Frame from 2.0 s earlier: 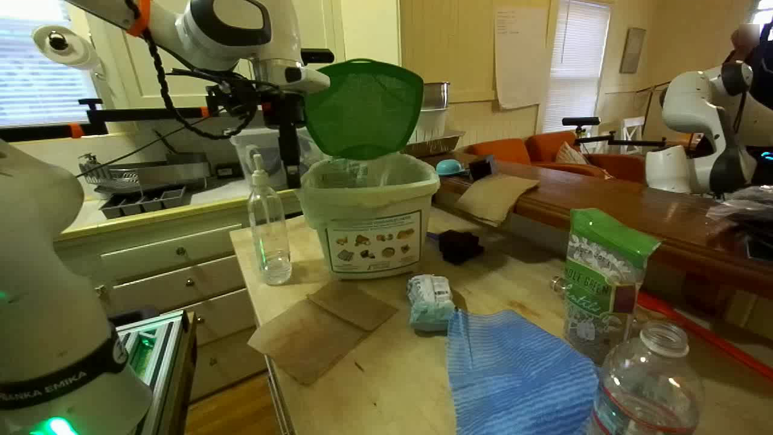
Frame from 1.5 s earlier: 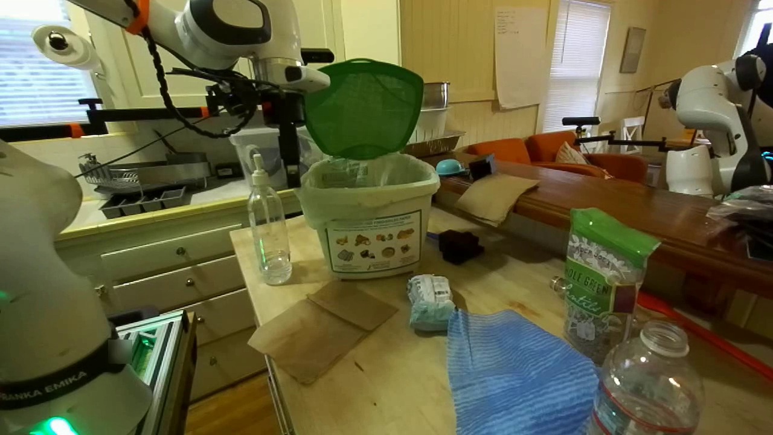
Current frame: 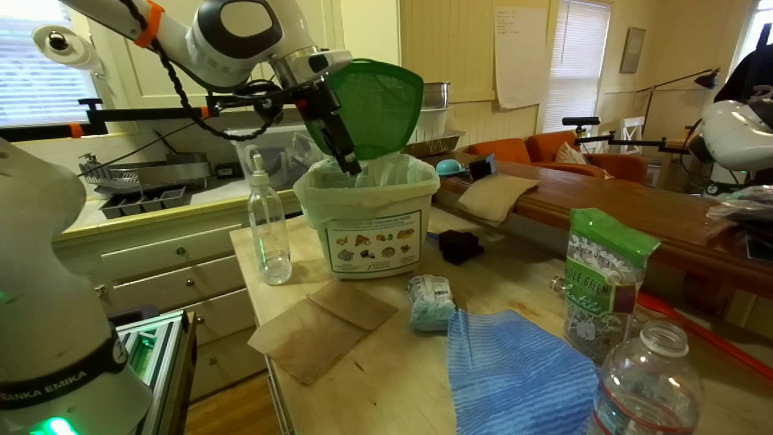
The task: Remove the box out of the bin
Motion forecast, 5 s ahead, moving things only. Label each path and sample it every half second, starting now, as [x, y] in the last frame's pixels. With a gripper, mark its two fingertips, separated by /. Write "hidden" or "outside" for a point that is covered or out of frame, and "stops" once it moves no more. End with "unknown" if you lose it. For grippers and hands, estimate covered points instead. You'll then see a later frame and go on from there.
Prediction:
gripper: [358, 173]/[349, 171] [381, 177]/[365, 173] [384, 178]/[367, 174] [385, 186]/[368, 181] [390, 189]/[372, 184] [390, 195]/[372, 192] [391, 201]/[375, 199] [392, 199]/[380, 199] [392, 198]/[381, 198] [394, 194]/[384, 194] [397, 188]/[389, 188]

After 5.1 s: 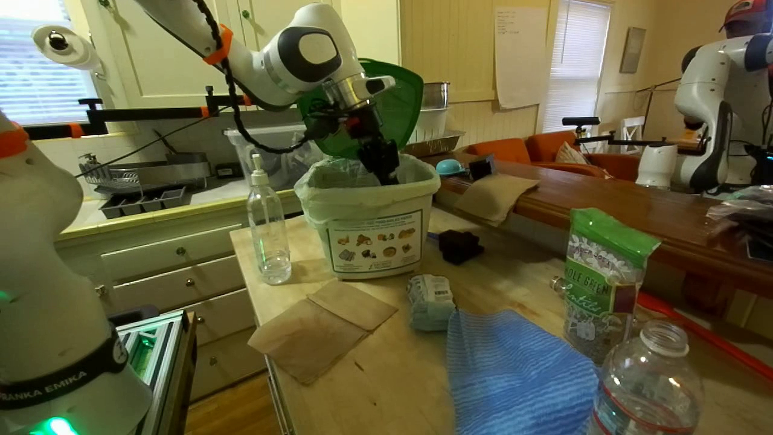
cardboard tea box: hidden hidden hidden hidden hidden [398, 197] [406, 180] [412, 165] [409, 156] [398, 153] [387, 150]
gripper: [397, 188]/[389, 188] [399, 188]/[384, 188] [393, 194]/[388, 194] [392, 194]/[391, 194] [393, 190]/[392, 191] [401, 169]/[400, 170] [407, 153]/[405, 153] [408, 134]/[407, 135] [407, 121]/[406, 121] [402, 106]/[401, 106] [388, 99]/[387, 100]

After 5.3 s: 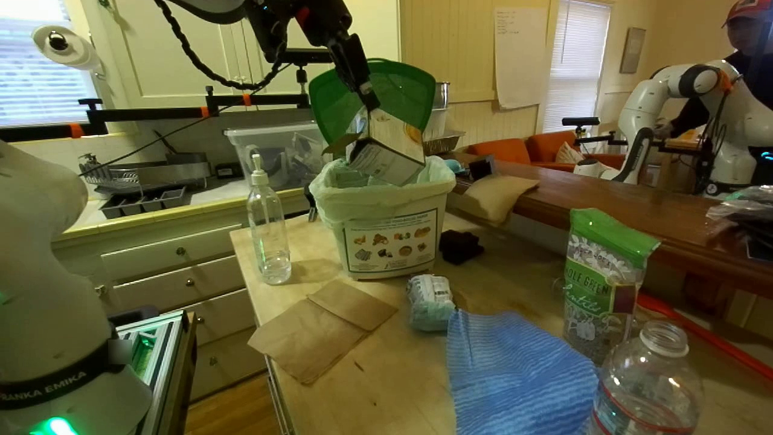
cardboard tea box: [382, 149] [357, 195] [332, 242] [312, 289] [314, 325] [319, 341] [329, 349] [342, 355] [349, 358] stops
gripper: [377, 108]/[376, 108] [352, 143]/[352, 143] [330, 201]/[331, 200] [317, 252]/[318, 250] [325, 294]/[325, 292] [339, 305]/[340, 303] [356, 317]/[356, 315] [374, 315]/[373, 308] [386, 303]/[383, 286] [406, 270]/[399, 255] [391, 220]/[390, 212]

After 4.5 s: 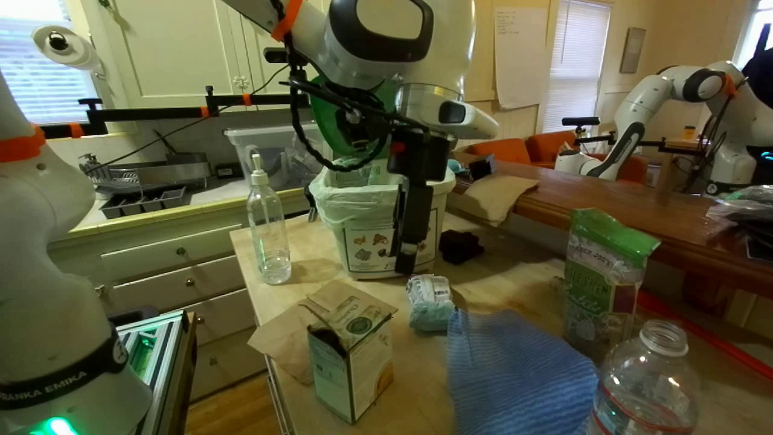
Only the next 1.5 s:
gripper: [405, 273]/[398, 258] [394, 223]/[392, 214] [354, 189]/[363, 184] [324, 178]/[341, 176]

